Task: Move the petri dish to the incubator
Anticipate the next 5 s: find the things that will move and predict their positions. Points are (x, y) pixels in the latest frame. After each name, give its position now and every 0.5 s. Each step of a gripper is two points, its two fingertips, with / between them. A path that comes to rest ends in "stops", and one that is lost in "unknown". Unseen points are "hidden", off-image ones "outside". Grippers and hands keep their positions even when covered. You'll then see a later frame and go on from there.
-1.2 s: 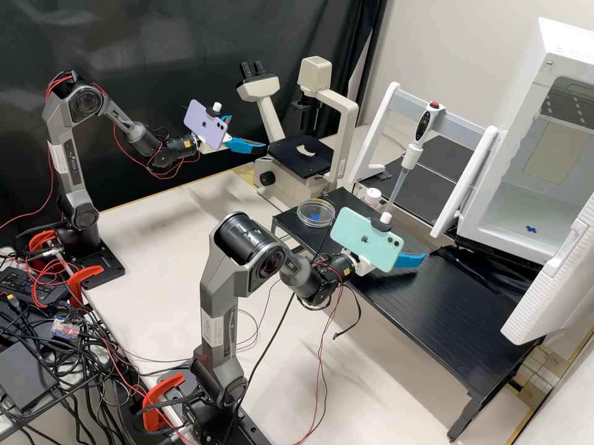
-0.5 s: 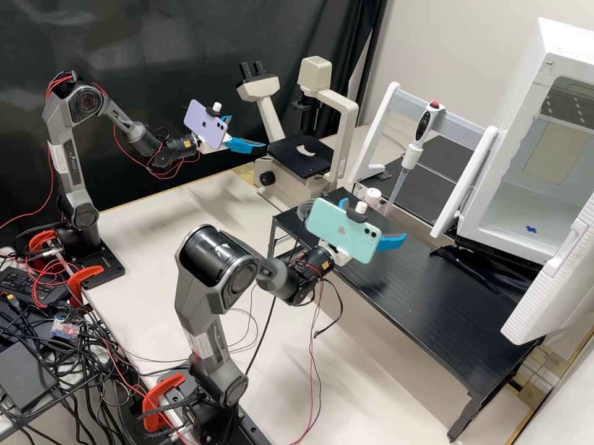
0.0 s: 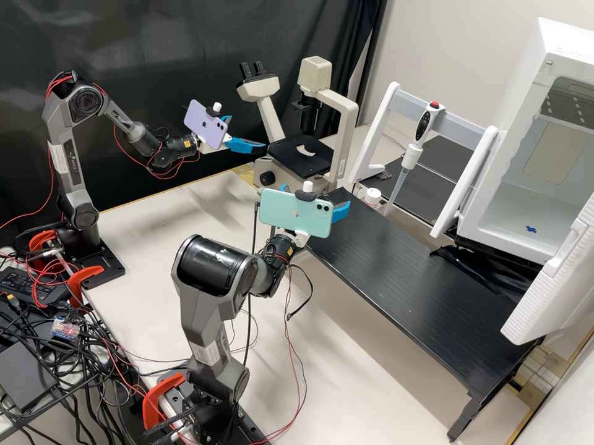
clear petri dish: (316, 213) (316, 213) (316, 213) (316, 213) (316, 213) (320, 210) (388, 229) (456, 238) (524, 240) (533, 225) (533, 225)
robot's right gripper: (346, 208)/(288, 190) (342, 226)/(287, 209) (332, 223)/(299, 210) (333, 223)/(300, 211) (332, 223)/(299, 210) (338, 222)/(305, 210) (398, 239)/(364, 220) (482, 255)/(446, 229) (546, 251)/(510, 222) (559, 243)/(526, 217) (575, 252)/(520, 211)

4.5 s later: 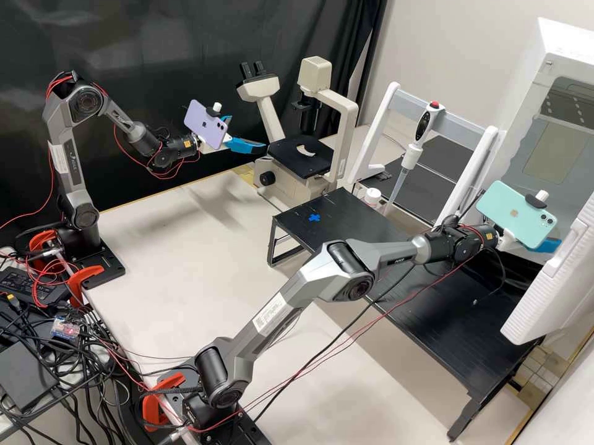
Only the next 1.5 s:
robot's right gripper: (559, 243)/(526, 217) (575, 252)/(520, 211) (571, 262)/(515, 218) (536, 266)/(480, 212)

